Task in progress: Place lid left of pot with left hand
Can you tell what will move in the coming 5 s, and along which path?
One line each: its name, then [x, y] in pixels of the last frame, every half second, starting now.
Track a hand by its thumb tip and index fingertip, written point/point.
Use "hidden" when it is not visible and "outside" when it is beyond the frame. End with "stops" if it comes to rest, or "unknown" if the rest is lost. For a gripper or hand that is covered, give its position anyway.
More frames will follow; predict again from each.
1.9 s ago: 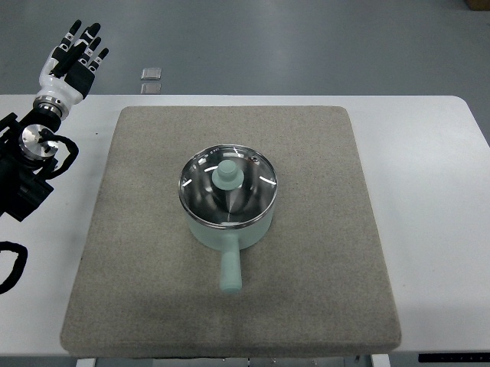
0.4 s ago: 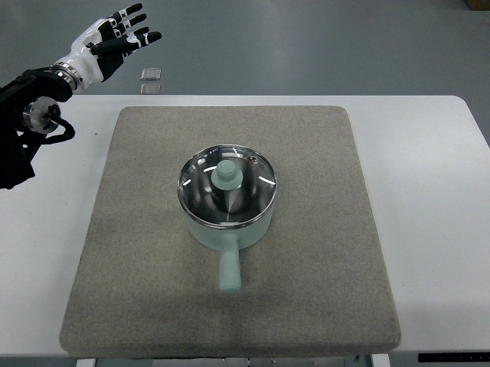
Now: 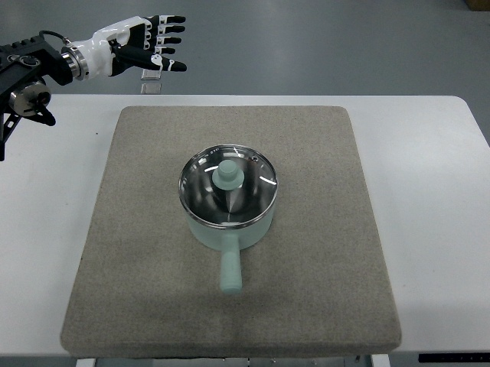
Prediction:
white and black robot hand: [185, 67]/[185, 19] [191, 102]/[216, 44] [195, 105]/[243, 41] [208, 131]/[267, 80] [226, 151]/[293, 112] [225, 133]/[290, 88] [215, 107]/[269, 54] [199, 105]/[244, 53] [199, 143]/[261, 109] [193, 168]/[264, 141] [189, 177]/[261, 159]

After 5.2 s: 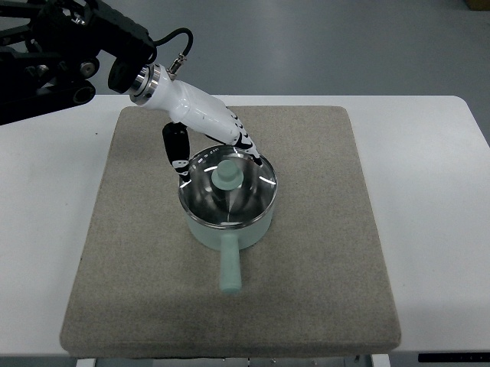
white and black robot hand: [188, 180]/[260, 164] [188, 182]/[261, 168] [194, 182]/[259, 173] [204, 179]/[257, 173] [205, 176]/[259, 168] [201, 178]/[264, 167] [202, 179]/[262, 169] [209, 178]/[256, 172] [215, 176]/[256, 171] [216, 178]/[247, 175] [217, 178]/[240, 177]

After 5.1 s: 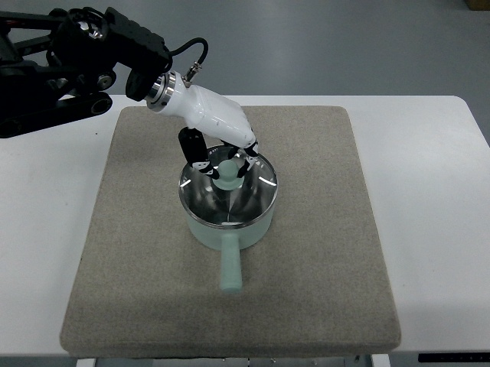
glass lid with mint green knob: [228, 185] [229, 183] [230, 168] [191, 149] [136, 136] [113, 150] [129, 155] [139, 158] [146, 159] [152, 159] [152, 159]
white and black robot hand: [217, 178]/[239, 177] [218, 175]/[239, 174] [219, 157]/[241, 155] [179, 139]/[201, 134] [124, 127]/[145, 120] [101, 143]/[121, 135] [119, 149]/[136, 142] [129, 153]/[145, 145] [134, 152]/[157, 137] [137, 141]/[175, 112] [165, 15]/[157, 0]

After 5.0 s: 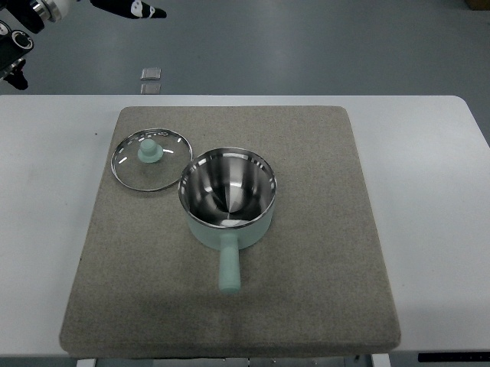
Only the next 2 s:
white and black robot hand: [165, 15]/[157, 0] outside [125, 4]/[93, 0] [120, 11]/[97, 5] [120, 18]/[99, 11]

